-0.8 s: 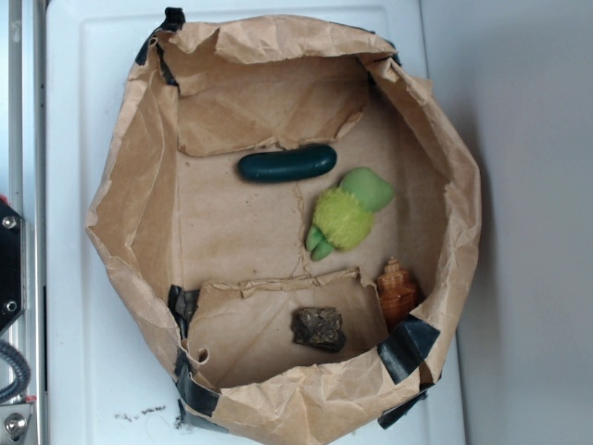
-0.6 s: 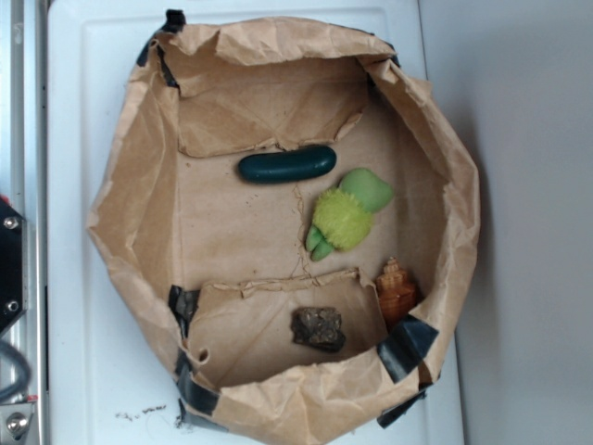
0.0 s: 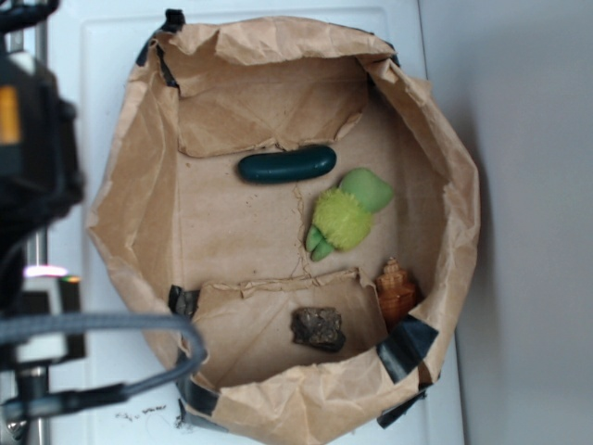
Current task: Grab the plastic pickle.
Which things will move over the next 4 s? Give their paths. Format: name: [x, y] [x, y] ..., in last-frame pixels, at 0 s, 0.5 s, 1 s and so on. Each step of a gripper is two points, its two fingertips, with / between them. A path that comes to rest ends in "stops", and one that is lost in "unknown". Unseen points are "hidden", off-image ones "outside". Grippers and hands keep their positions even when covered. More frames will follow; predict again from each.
dark green plastic pickle: [287, 164] [287, 164] [287, 164] [287, 164] [287, 164] [287, 164] [280, 160] [261, 161] [250, 161]
black robot gripper: [42, 311]/[37, 158] [127, 287]/[122, 146] [217, 247]/[214, 127] [290, 211]/[289, 111] [297, 213]/[295, 112] [300, 208]/[298, 117] [291, 188]/[289, 133] [274, 184]/[272, 138] [264, 182]/[261, 141]

